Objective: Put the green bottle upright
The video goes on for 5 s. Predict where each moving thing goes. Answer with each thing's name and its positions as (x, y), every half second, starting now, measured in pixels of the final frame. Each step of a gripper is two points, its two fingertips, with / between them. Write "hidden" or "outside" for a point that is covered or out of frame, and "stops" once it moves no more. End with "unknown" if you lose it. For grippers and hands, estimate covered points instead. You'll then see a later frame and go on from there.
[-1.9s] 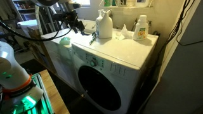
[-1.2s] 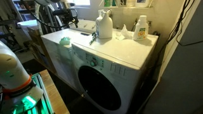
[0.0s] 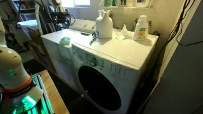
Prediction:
gripper: (68, 29)/(60, 29) (63, 32)/(55, 32) (64, 33)/(56, 33) (67, 37)/(59, 37) (68, 37)/(61, 38) (67, 37)/(62, 38) (67, 38)/(64, 38) (67, 37)/(64, 38) (69, 39)/(64, 40) (68, 39)/(65, 40) (67, 38)/(67, 38)

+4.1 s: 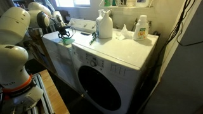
green spray bottle: (67, 41) (66, 40) (66, 39) (65, 35) (65, 30) (65, 28) (66, 28) (66, 29) stops
gripper: (69, 39)/(64, 40) (68, 39)/(66, 39) (68, 38)/(67, 38) (67, 34)/(67, 34) (65, 27)/(65, 27) (64, 22)/(64, 22) (66, 22)/(66, 22) (65, 23)/(65, 23) (63, 24)/(63, 24) (62, 21)/(62, 21) (63, 19)/(63, 19)

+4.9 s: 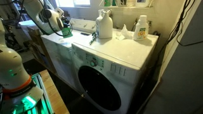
green spray bottle: (66, 30) (67, 31) (67, 33) stops
gripper: (63, 19)/(63, 19) (63, 22)/(63, 22) (64, 25)/(64, 25) (66, 25)/(61, 25) (67, 26)/(59, 25) (66, 28)/(58, 27) (67, 31)/(60, 31) (70, 31)/(63, 31) (70, 31)/(62, 32) (69, 34)/(62, 34) (69, 34)/(62, 35)

